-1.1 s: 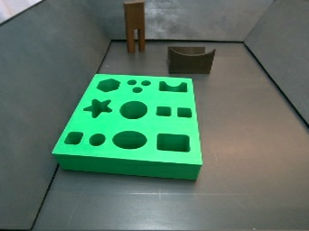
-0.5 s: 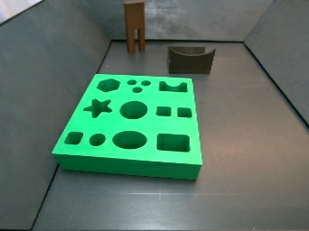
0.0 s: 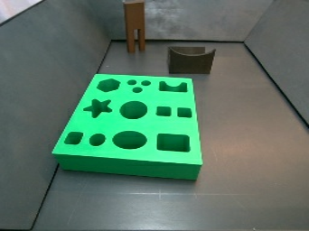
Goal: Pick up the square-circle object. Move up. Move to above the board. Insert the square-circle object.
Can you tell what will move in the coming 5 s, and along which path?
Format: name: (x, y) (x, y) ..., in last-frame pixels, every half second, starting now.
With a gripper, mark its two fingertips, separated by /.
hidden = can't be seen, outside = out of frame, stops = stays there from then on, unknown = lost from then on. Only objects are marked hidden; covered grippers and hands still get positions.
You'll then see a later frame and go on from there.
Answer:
brown two-pronged square-circle peg: (135, 25) (135, 25) (135, 25) (135, 25) (135, 25) (138, 24) (137, 23) (136, 19) (139, 7) (151, 1) (150, 0)
gripper: (153, 0)/(127, 2) outside/(123, 0) (149, 2)/(125, 4) (149, 7)/(125, 10) (149, 15)/(126, 18) (143, 15)/(133, 16) (141, 15)/(131, 16) (142, 9)/(131, 10) outside outside outside

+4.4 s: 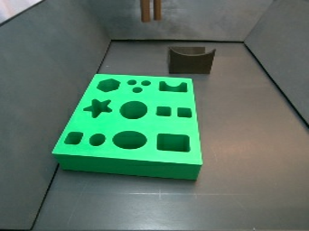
brown two-pronged square-circle peg: (151, 1) (150, 1) (149, 0) (147, 0) (145, 0) (136, 8) (116, 28) (97, 62) (78, 84) (67, 92) (73, 102)
gripper: outside outside outside outside outside outside outside (113, 53)/(83, 52) (99, 77)/(70, 75) (82, 86)/(53, 84) (88, 97)/(62, 95)

